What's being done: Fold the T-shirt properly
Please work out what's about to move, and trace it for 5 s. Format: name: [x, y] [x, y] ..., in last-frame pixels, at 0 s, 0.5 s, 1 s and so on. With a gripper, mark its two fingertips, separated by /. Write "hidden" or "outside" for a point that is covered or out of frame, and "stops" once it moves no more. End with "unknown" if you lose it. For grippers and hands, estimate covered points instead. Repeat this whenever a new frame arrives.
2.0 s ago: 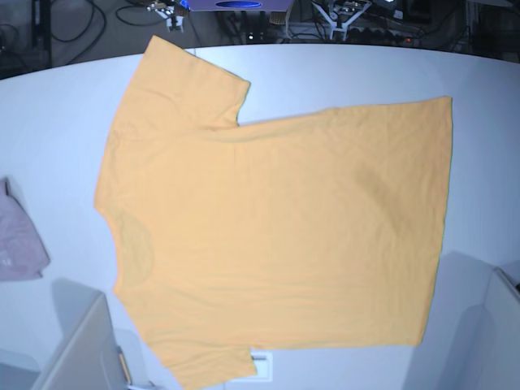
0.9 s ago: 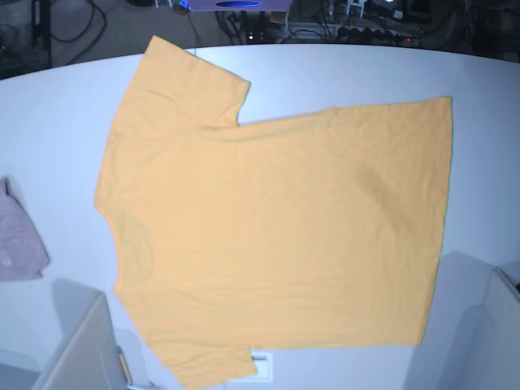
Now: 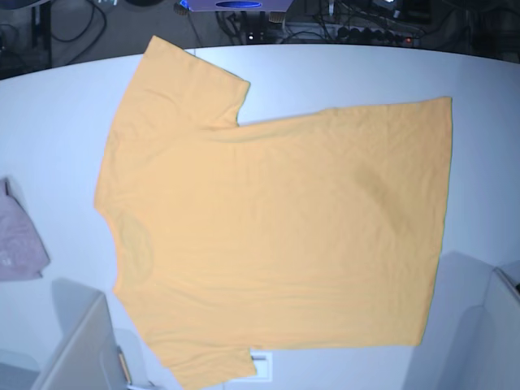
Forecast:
robot's left gripper: outside [432, 51]/[432, 51] [450, 90]/[418, 92] [471, 94]/[440, 103] [477, 93]/[448, 101] [475, 95]/[446, 104] [461, 94]/[435, 106] [455, 96]/[432, 110] [445, 107]/[426, 123] [430, 116]/[430, 116] [443, 106]/[443, 106]
robot's right gripper: outside [86, 77]/[86, 77] [109, 123]/[94, 116] [103, 115]/[93, 103] [129, 109]/[117, 99] [147, 104]/[135, 96] [143, 97]/[143, 97] [143, 97]/[143, 97] [143, 97]/[143, 97] [142, 97]/[142, 97] [137, 78]/[137, 77]

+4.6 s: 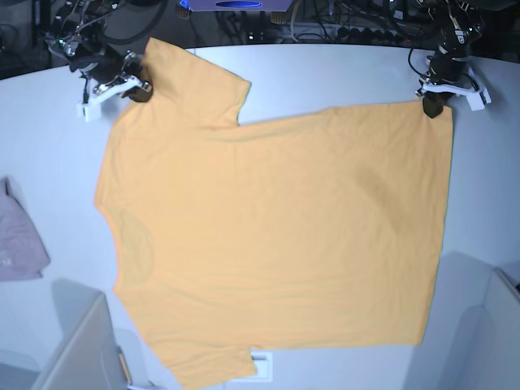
orange T-shirt: [265, 221] [267, 218] [268, 215] [270, 227] [274, 239] [275, 243] [275, 246] stops
robot's left gripper: [430, 114]/[430, 115] [443, 102]/[443, 103] [447, 127]/[446, 128] [449, 151]/[448, 151] [454, 169]/[454, 169] [456, 177]/[456, 177] [459, 191]/[459, 192] [452, 203]/[451, 204] [439, 208]/[438, 208] [496, 206]/[476, 225] [493, 135]/[477, 154]
robot's right gripper: [142, 97]/[142, 97] [137, 75]/[137, 75] [132, 109]/[131, 109] [126, 157]/[125, 157] [129, 194]/[128, 194] [146, 214]/[146, 214] [152, 234]/[152, 234] [157, 241]/[157, 241] [165, 239]/[157, 234] [100, 236]/[92, 227] [127, 177]/[112, 160]

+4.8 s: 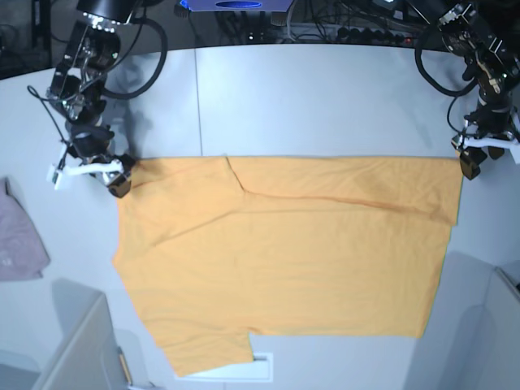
orange T-shirt: [278, 249] [278, 249] [278, 249] [279, 241] [280, 229] [282, 216] [282, 195] [281, 172] [280, 164] stops
robot's left gripper: [493, 158]/[472, 176] [480, 140]/[467, 160] [465, 163]/[450, 184] [462, 166]/[451, 183] [456, 172]/[455, 173] [472, 147]/[471, 148] [466, 111]/[465, 111] [475, 90]/[474, 91] [471, 82]/[470, 83] [479, 75]/[469, 82] outside/[505, 129]
robot's right gripper: [114, 199]/[98, 183] [134, 169]/[121, 151] [125, 182]/[114, 162] [127, 187]/[118, 170] [123, 176]/[122, 175] [119, 148]/[119, 147] [108, 112]/[107, 112] [108, 93]/[107, 93] [108, 88]/[108, 87] [100, 91]/[90, 78] [75, 160]/[65, 147]

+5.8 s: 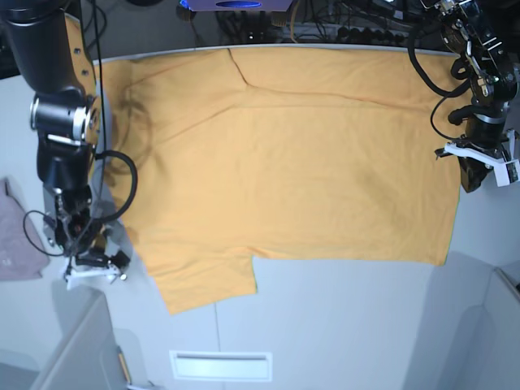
robot's left gripper: [466, 187]/[466, 187] [469, 182]/[469, 182] [468, 179]/[468, 179] [468, 182]/[468, 183] [493, 229]/[465, 244] [465, 237]/[438, 248] [448, 246]/[421, 255] [430, 248]/[429, 249] [425, 259]/[423, 259] [418, 255]/[417, 255] [433, 242]/[432, 242]
robot's right gripper: [118, 273]/[100, 254] [153, 274]/[131, 262] [154, 267]/[139, 261] [147, 262]/[147, 262] [149, 262]/[149, 262] [150, 262]/[150, 262] [150, 262]/[150, 262] [152, 265]/[151, 264] [153, 262]/[153, 262] [142, 272]/[142, 272] [128, 259]/[128, 259]

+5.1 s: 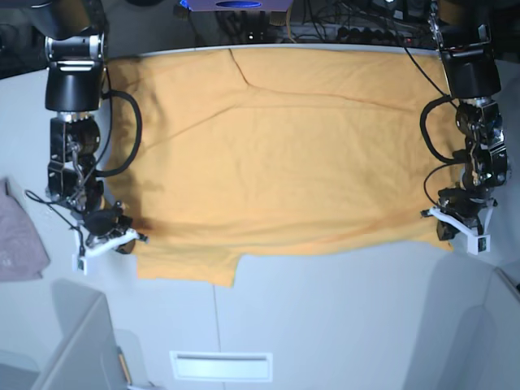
orange T-shirt: [283, 154] [286, 142] [282, 131] [282, 127] [282, 123] [282, 120] [283, 118] [282, 115] [282, 114] stops
robot's left gripper: [442, 236]/[441, 236] [458, 218]/[457, 218] [457, 197]/[456, 197] [457, 197]/[455, 197] [453, 178]/[452, 177] [449, 157]/[448, 157] [466, 166]/[465, 165] [463, 152]/[462, 152] [454, 141]/[453, 141] [458, 134]/[456, 133] [453, 140]/[451, 140]
robot's right gripper: [127, 252]/[126, 252] [117, 236]/[117, 235] [119, 214]/[119, 213] [117, 187]/[117, 187] [116, 169]/[115, 169] [119, 144]/[119, 144] [118, 160]/[117, 160] [117, 143]/[117, 142] [118, 128]/[118, 128] [115, 126]/[115, 126] [130, 119]/[130, 119]

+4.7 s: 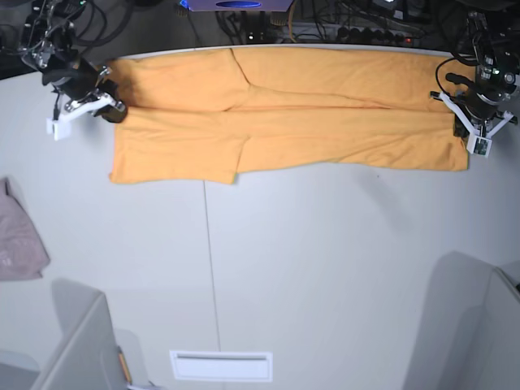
orange T-shirt: [284, 111] [284, 111] [284, 110] [284, 115] [280, 139] [277, 163] [273, 177] stops
robot's left gripper: [456, 133]/[455, 133] [453, 135]/[451, 134] [452, 127]/[450, 126] [497, 140]/[463, 138] [464, 127]/[463, 127] [453, 171]/[453, 171] [441, 212]/[441, 212] [466, 210]/[466, 210] [491, 187]/[455, 196] [456, 198]/[423, 208] [437, 200]/[434, 201]
robot's right gripper: [116, 123]/[116, 123] [129, 119]/[129, 119] [123, 116]/[122, 115] [118, 125]/[107, 120] [149, 126]/[149, 126] [146, 177]/[146, 177] [136, 177]/[136, 177] [128, 215]/[128, 215] [133, 195]/[133, 195] [148, 192]/[148, 192] [150, 191]/[149, 191]

